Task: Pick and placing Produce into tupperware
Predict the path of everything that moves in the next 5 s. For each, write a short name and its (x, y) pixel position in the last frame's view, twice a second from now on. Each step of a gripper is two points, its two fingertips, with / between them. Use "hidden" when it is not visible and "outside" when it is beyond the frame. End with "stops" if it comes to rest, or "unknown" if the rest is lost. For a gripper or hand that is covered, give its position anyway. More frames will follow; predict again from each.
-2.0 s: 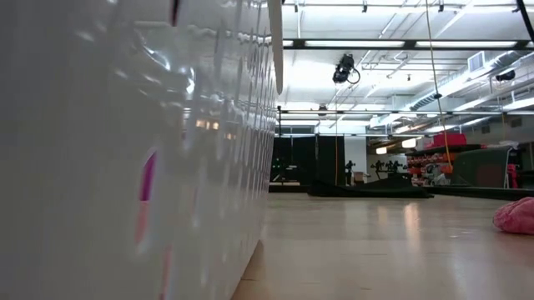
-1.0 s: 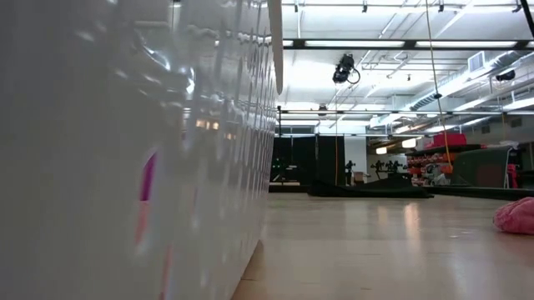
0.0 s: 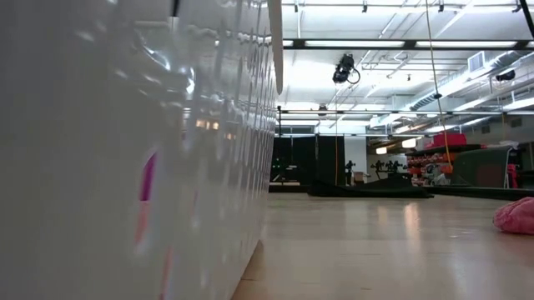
white plastic basket: (133, 146) (133, 146) (142, 147) (146, 147) (151, 147) stops

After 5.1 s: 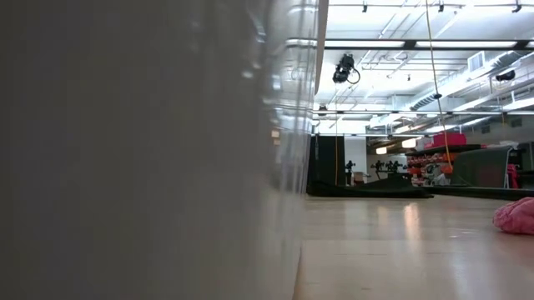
black gripper: outside outside (507, 203)/(529, 207) (493, 216)/(513, 225) (514, 221)/(528, 226) outside outside outside outside outside outside

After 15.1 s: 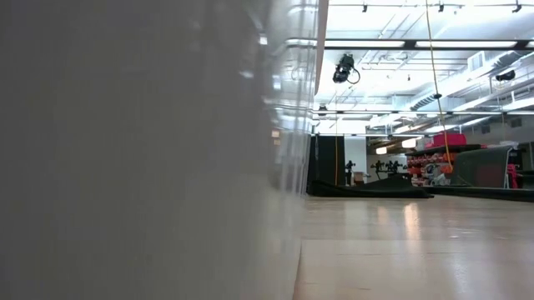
black gripper: outside outside (451, 15)/(473, 0) (447, 32)/(467, 17) (440, 59)/(456, 44) (434, 64)/(448, 52) stops

